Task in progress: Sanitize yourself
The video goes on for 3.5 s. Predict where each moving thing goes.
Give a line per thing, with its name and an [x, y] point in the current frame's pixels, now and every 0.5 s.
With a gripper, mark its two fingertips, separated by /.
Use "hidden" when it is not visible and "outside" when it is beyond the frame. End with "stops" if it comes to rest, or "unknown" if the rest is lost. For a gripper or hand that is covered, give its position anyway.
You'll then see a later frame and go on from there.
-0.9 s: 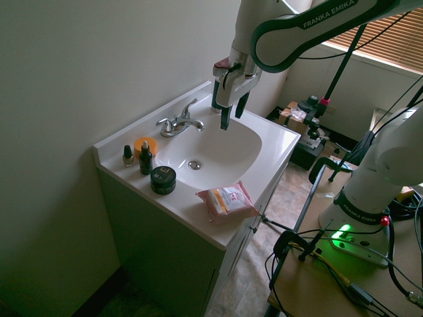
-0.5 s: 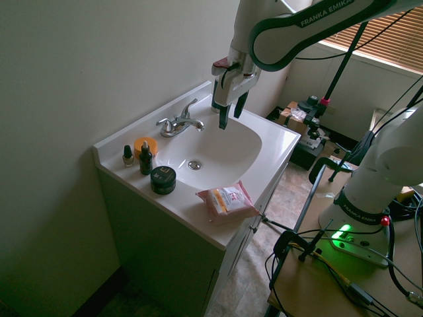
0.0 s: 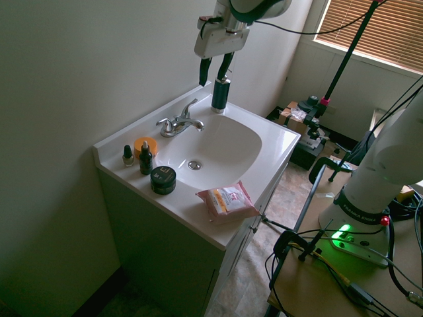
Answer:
robot gripper: [202, 85]/[219, 79] [204, 67]/[220, 64] [212, 64]/[221, 64] [220, 63]/[223, 64] [223, 65]/[226, 65] [224, 67]/[226, 68] stops

